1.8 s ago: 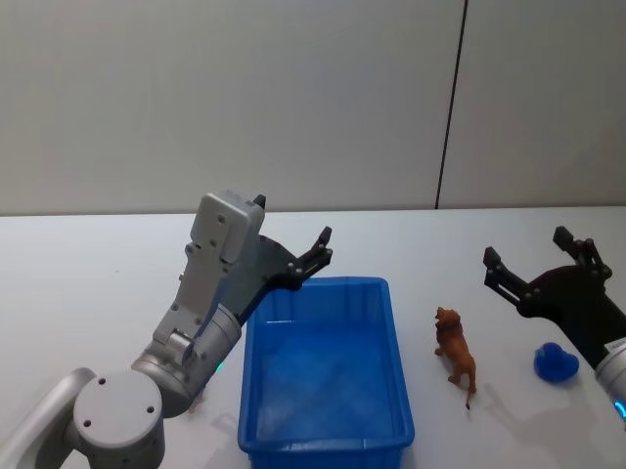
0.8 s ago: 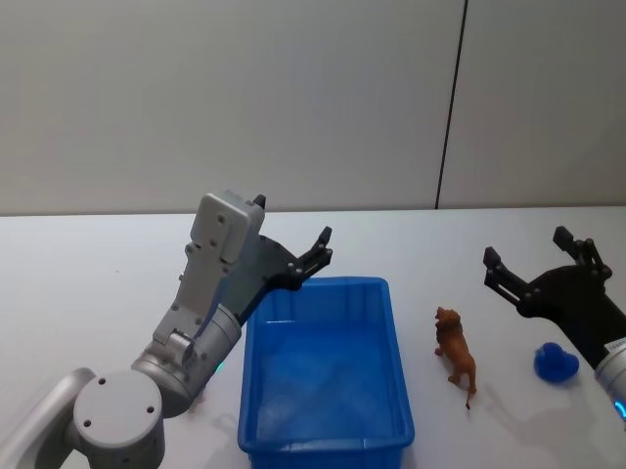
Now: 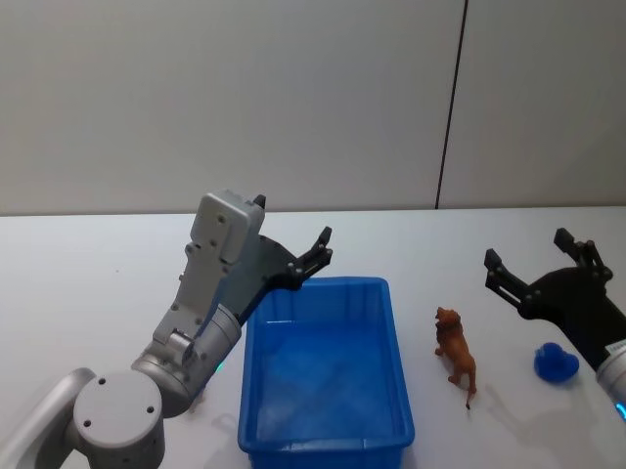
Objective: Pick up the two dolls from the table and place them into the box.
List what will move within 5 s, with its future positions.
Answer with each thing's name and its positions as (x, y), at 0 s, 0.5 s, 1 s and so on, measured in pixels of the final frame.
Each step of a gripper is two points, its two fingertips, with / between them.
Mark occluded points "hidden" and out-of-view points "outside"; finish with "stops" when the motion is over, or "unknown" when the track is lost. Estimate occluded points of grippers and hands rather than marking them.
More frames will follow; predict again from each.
blue toy duck: (556, 362) (556, 362) (556, 362) (556, 362) (556, 362) (556, 362) (551, 362) (548, 355) (543, 335) (526, 276) (499, 234)
robot's right gripper: (490, 259)/(555, 238) (541, 293)/(608, 272) (572, 321)/outside (540, 337)/(598, 313) (524, 347)/(579, 326) (520, 356)/(575, 338) (523, 366)/(566, 352) (528, 367)/(558, 357) (529, 339)/(553, 331) (525, 276)/(545, 268) (491, 224)/(507, 217)

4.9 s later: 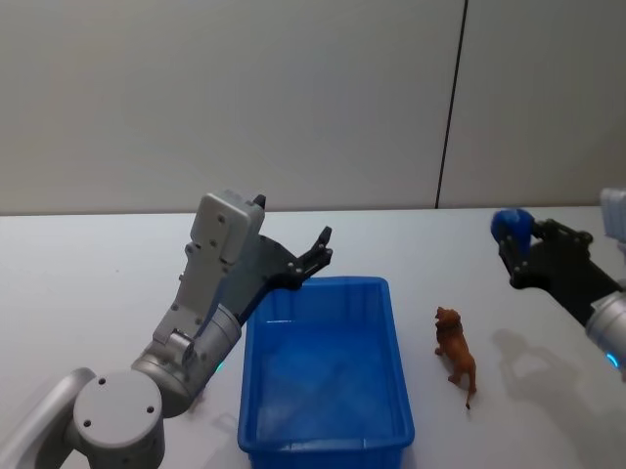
blue toy duck: (513, 229) (447, 257) (382, 285) (335, 349) (317, 375) (316, 338) (318, 339) stops
robot's right gripper: (501, 230)/(518, 222) (448, 227)/(460, 219) (375, 280)/(385, 270) (318, 343)/(335, 322) (298, 371)/(328, 328) (331, 343)/(371, 298) (397, 319)/(444, 281) (466, 320)/(519, 291) (481, 348)/(535, 324) (447, 369)/(497, 344) (429, 368)/(478, 344)

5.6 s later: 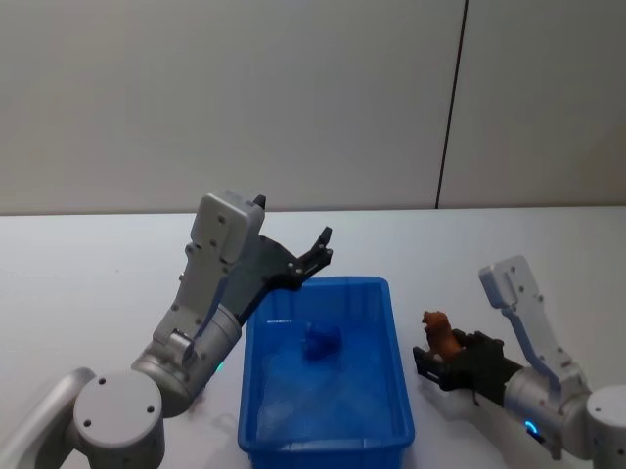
blue toy duck: (321, 341) (321, 341) (321, 341) (321, 341) (321, 341) (321, 341) (317, 338) (308, 332) stops
brown toy lion: (447, 347) (441, 347) (436, 337) (427, 298) (411, 253) (377, 268) (340, 328) (330, 386) (333, 401) stops
robot's left gripper: (263, 197)/(325, 229) (263, 197)/(325, 229) (263, 197)/(325, 229) (263, 197)/(325, 229) (263, 197)/(325, 229) (263, 197)/(325, 229) (263, 197)/(325, 229) (263, 197)/(325, 229) (263, 197)/(325, 229) (263, 197)/(325, 229) (235, 207)/(297, 236)
robot's right gripper: (418, 356)/(453, 338) (422, 351)/(443, 340) (418, 346)/(439, 334) (411, 306)/(432, 292) (391, 259)/(413, 242) (355, 271)/(374, 251) (343, 321)/(363, 296) (335, 353)/(370, 309) (353, 318)/(391, 275) (404, 276)/(450, 241) (462, 263)/(516, 239)

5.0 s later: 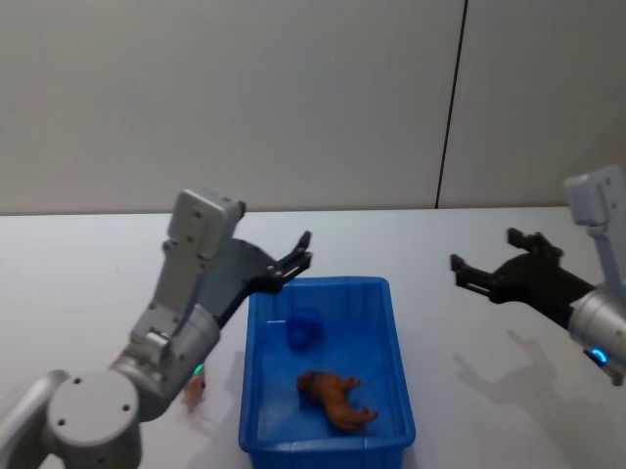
pink toy pig: (192, 366) (192, 366) (192, 366) (192, 366) (192, 366) (192, 366) (190, 366) (185, 363) (182, 357) (182, 350) (186, 321)
robot's left gripper: (239, 205)/(301, 235) (163, 251)/(228, 271) (146, 301)/(208, 315) (171, 306)/(228, 321) (164, 311)/(220, 327) (170, 323)/(224, 336) (168, 344)/(222, 355) (171, 351)/(219, 361) (183, 355)/(209, 361) (185, 356)/(206, 360) (186, 326)/(207, 330)
robot's right gripper: (459, 263)/(513, 238) (505, 264)/(563, 247) (520, 266)/(581, 251) (525, 266)/(585, 253) stops

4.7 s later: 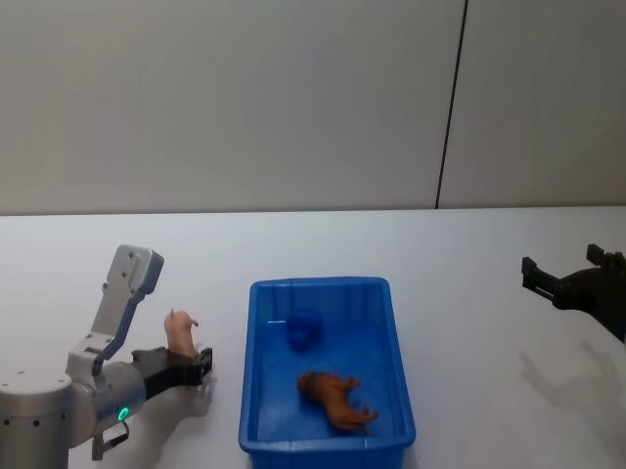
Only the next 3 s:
pink toy pig: (182, 347) (189, 304) (235, 289) (281, 275) (326, 319) (342, 344) (342, 344)
robot's left gripper: (185, 348)/(206, 352) (194, 300)/(214, 305) (234, 253)/(254, 260) (293, 252)/(311, 260) (322, 269)/(348, 281) (316, 261)/(358, 281) (296, 221)/(342, 243)

